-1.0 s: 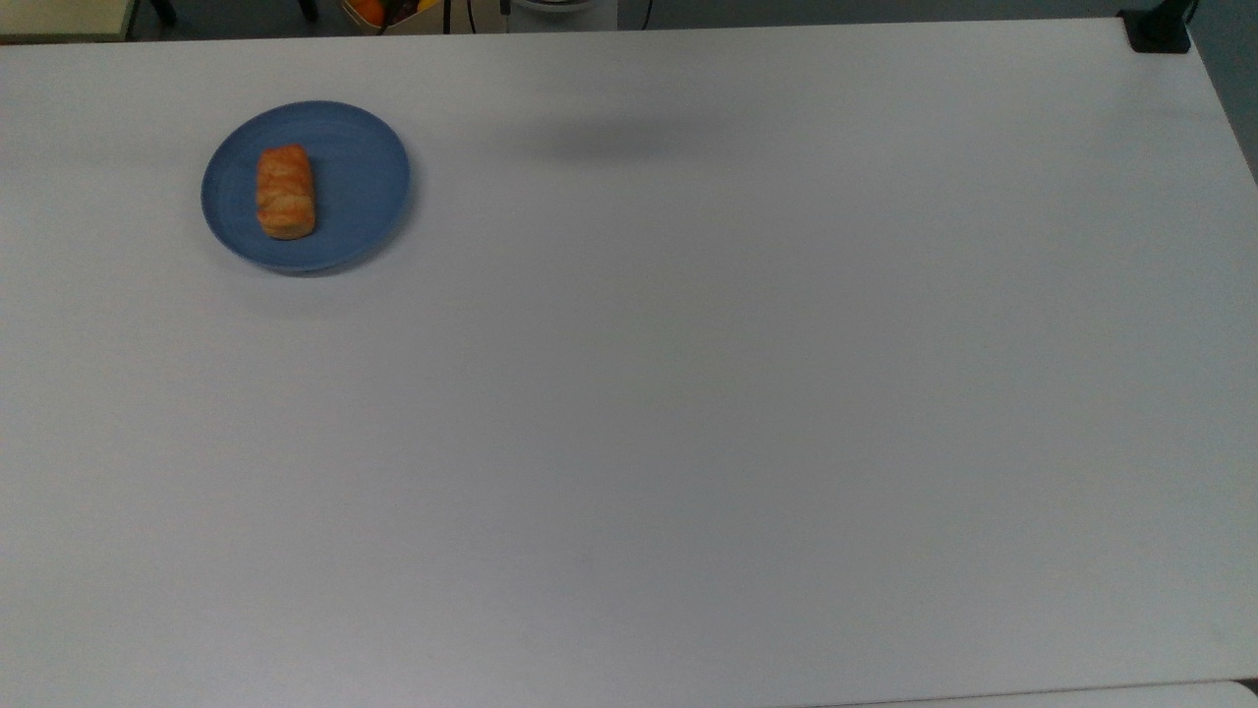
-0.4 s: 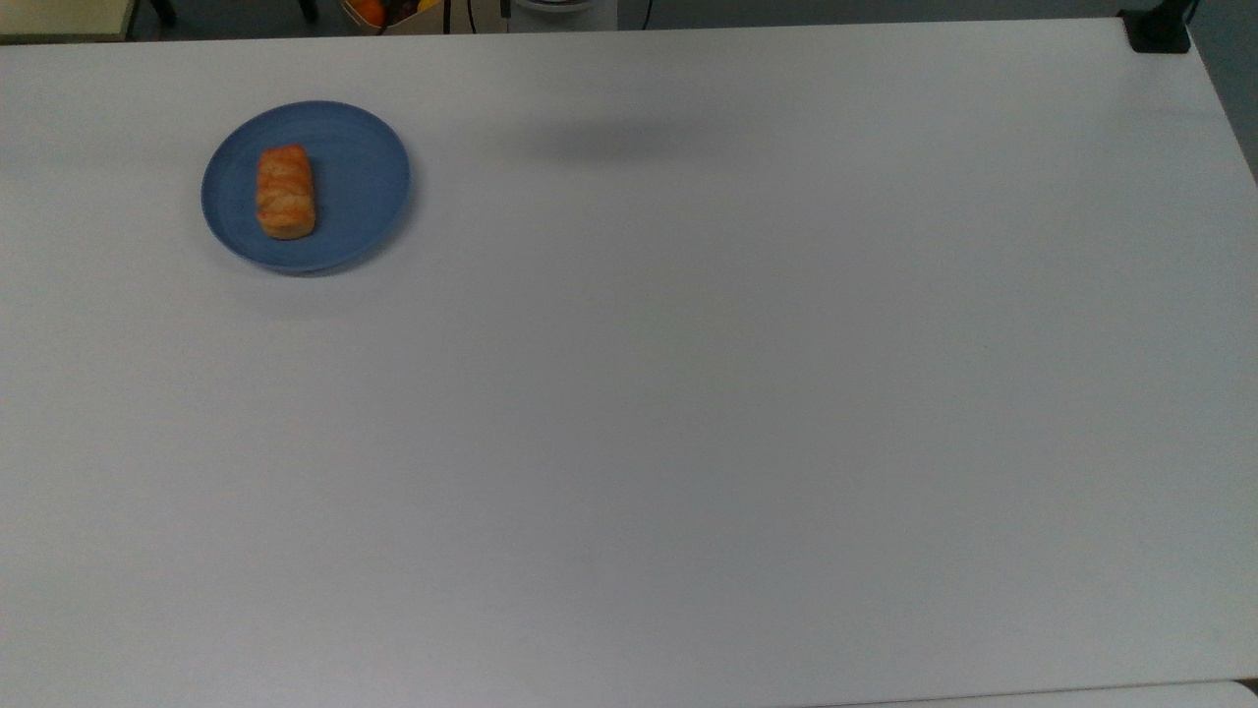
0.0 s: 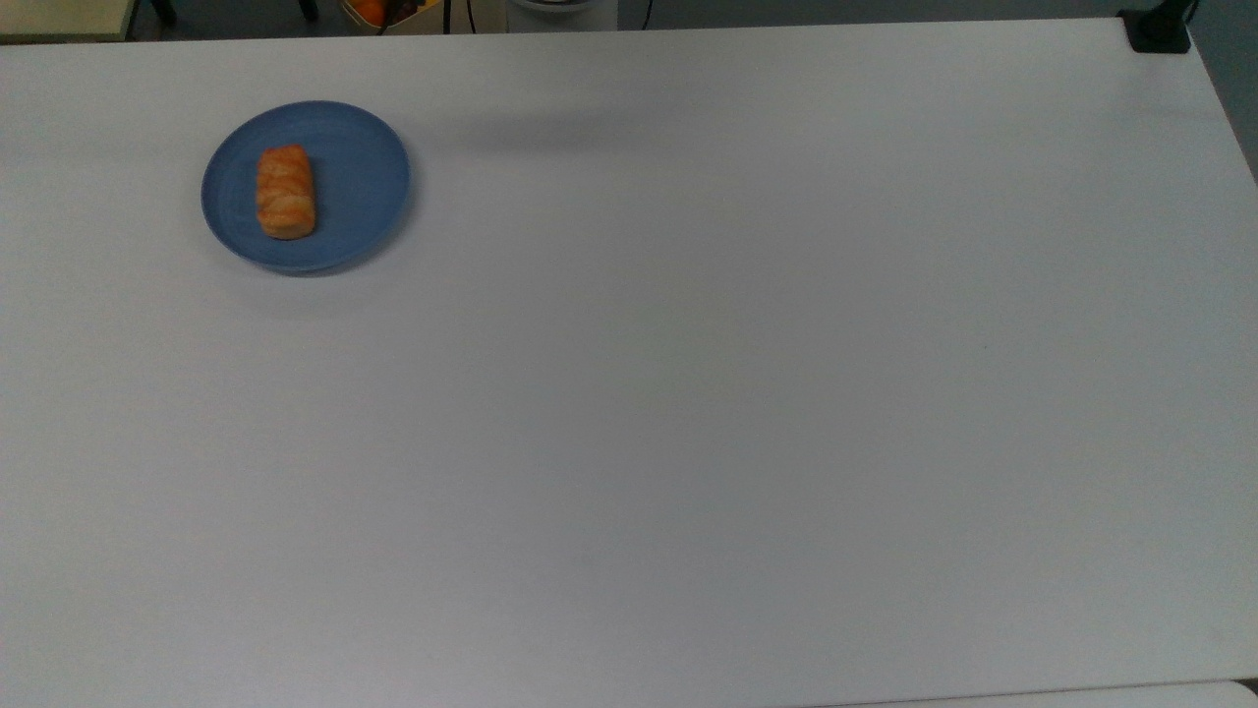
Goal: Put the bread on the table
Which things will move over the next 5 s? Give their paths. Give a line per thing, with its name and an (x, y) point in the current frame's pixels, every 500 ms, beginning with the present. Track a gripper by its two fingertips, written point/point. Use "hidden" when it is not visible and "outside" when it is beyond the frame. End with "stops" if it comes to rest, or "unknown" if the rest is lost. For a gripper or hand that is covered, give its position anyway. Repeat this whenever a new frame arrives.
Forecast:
golden bread roll: (285, 193) (285, 193) (285, 193) (285, 193) (287, 193) (287, 193) (282, 152) (339, 138) (470, 153) (594, 149) (666, 121)
gripper: outside outside/(300, 4) (207, 108)/(299, 115) (227, 157)/(311, 156) (260, 187)/(316, 185) (283, 189)/(295, 189) (277, 147)/(286, 147) (335, 126)/(345, 126) (467, 144)/(477, 144) (586, 141)/(596, 141) (658, 113)/(667, 112)

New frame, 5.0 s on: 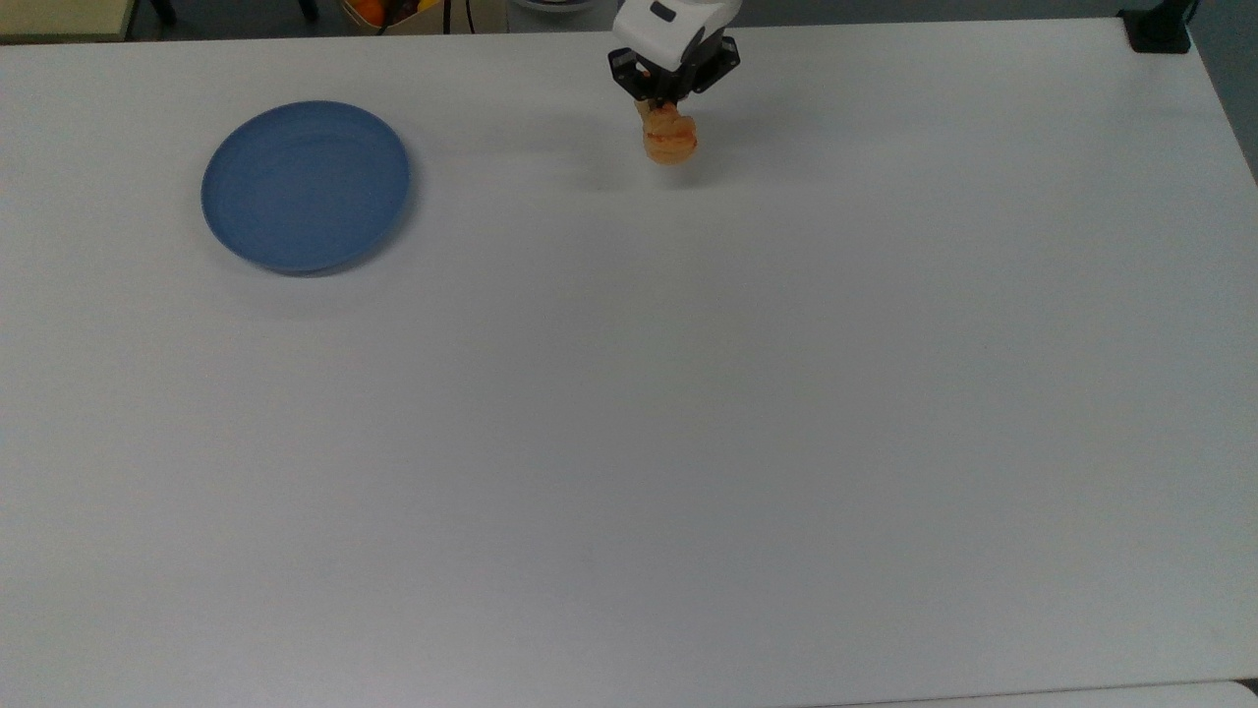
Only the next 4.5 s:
golden bread roll: (664, 120) (696, 146) (711, 146) (724, 146) (741, 144) (719, 146) stops
gripper: (656, 112)/(665, 111) (694, 139)/(704, 138) (704, 140)/(718, 139) (716, 139)/(734, 137) (735, 140)/(758, 138) (711, 130)/(785, 126) (693, 130)/(772, 128) (582, 115)/(674, 114) (453, 28)/(558, 30) outside

